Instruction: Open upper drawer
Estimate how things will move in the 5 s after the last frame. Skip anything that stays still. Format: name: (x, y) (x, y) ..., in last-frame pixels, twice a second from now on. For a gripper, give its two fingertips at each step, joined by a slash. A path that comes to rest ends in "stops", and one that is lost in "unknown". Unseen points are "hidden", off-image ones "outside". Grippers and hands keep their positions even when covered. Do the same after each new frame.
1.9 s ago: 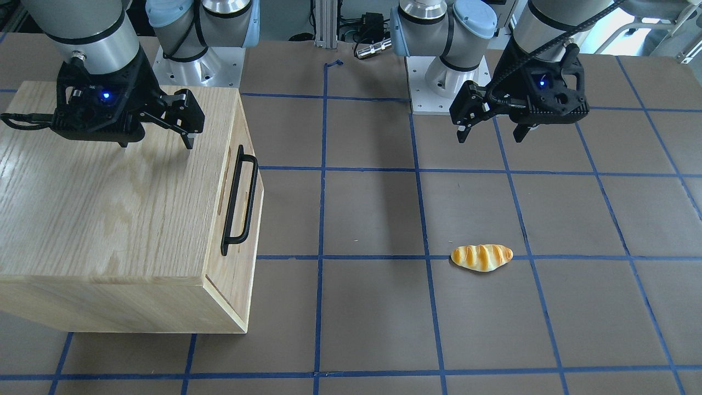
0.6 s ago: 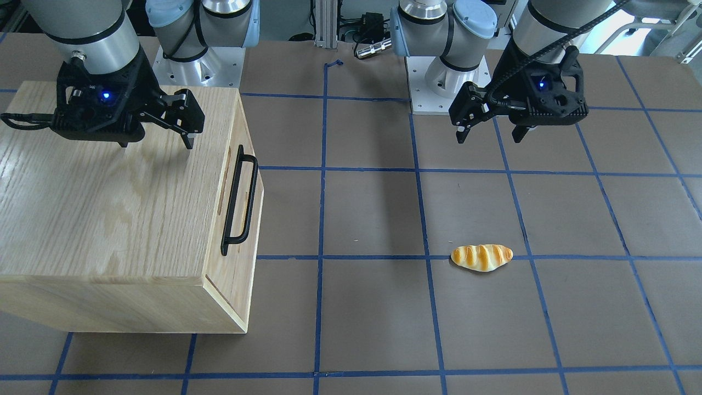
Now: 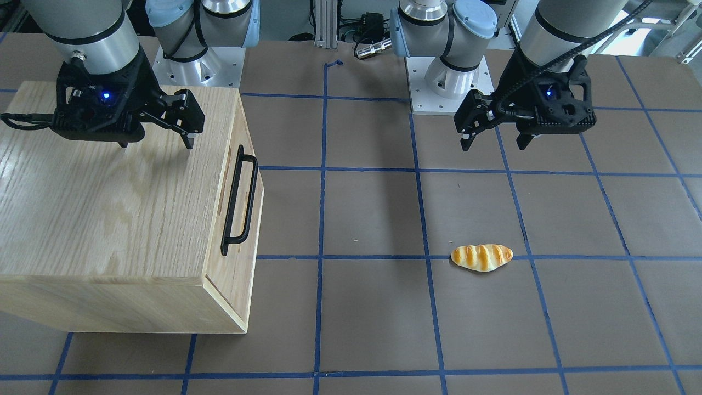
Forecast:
robot's left gripper: (519, 140)/(466, 143) (517, 145)/(465, 149) (492, 163)/(442, 167) (419, 178)/(370, 180) (361, 189)/(311, 186) (328, 195)/(279, 187) (307, 204)/(259, 194) (298, 204)/(251, 193) (296, 205)/(249, 194) (295, 207)/(249, 196) (298, 215)/(251, 204)

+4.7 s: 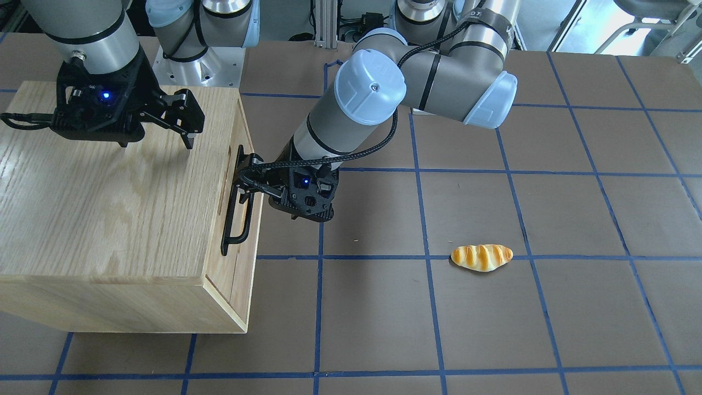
upper wooden drawer with black handle: (138, 202) (142, 202) (146, 202) (154, 202) (160, 202) (166, 202) (172, 202) (178, 202) (184, 202) (191, 202) (201, 202)
robot's left gripper: (295, 209)/(249, 198) (300, 219)/(253, 207) (308, 222)/(260, 211) (316, 222)/(269, 212) (324, 218)/(276, 209) (327, 216)/(279, 208) (333, 215)/(285, 207) (340, 213)/(292, 205) (346, 213)/(298, 204) (353, 212)/(305, 202) (363, 214)/(315, 205)

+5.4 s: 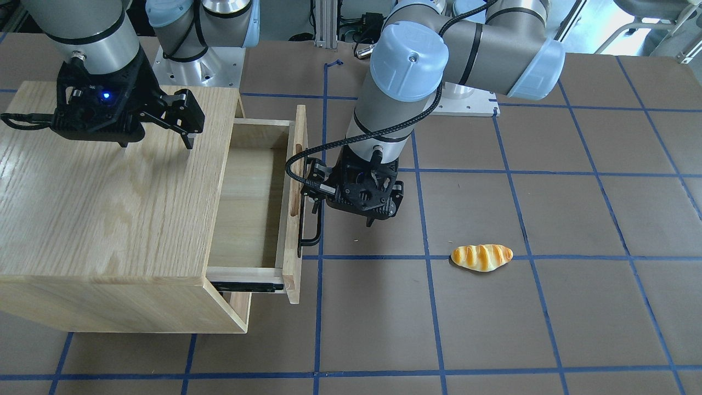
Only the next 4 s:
upper wooden drawer with black handle: (208, 202) (216, 202) (224, 202) (233, 202) (241, 202) (248, 202) stops
robot's left gripper: (369, 217)/(320, 207) (374, 218)/(326, 209) (384, 222)/(335, 212) (393, 224)/(344, 213) (401, 224)/(352, 213) (409, 224)/(360, 213) (420, 206)/(367, 195) (491, 174)/(435, 172) (540, 148)/(482, 152)

